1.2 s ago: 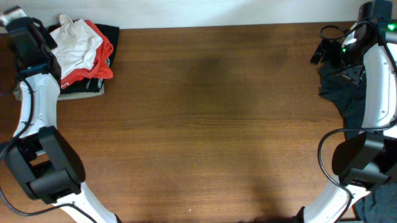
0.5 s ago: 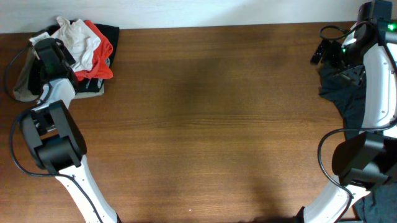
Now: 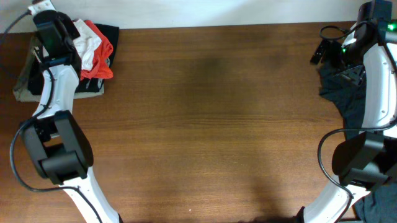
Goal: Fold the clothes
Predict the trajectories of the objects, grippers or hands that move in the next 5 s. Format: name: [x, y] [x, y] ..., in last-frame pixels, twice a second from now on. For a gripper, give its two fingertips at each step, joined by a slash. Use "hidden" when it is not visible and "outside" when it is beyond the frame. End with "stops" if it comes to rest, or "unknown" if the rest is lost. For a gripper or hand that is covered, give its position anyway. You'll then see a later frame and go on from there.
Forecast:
robot's left gripper: [54, 23]/[54, 23] [85, 41]/[87, 41] [44, 33]/[78, 22] [72, 97]/[109, 90] [86, 139]/[122, 130] [99, 132]/[135, 138] [109, 134]/[143, 142] [101, 139]/[136, 142] [93, 142]/[128, 142] stops

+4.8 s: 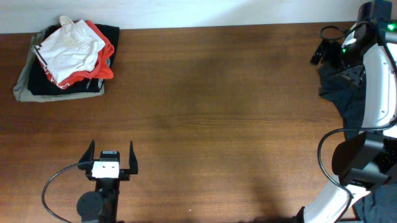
robot's right gripper: [312, 63]/[340, 78] [316, 62]/[345, 77] [284, 57]/[316, 63] [307, 31]/[346, 42] [296, 81]/[330, 90] [285, 126]/[314, 131] [280, 133]/[310, 136] stops

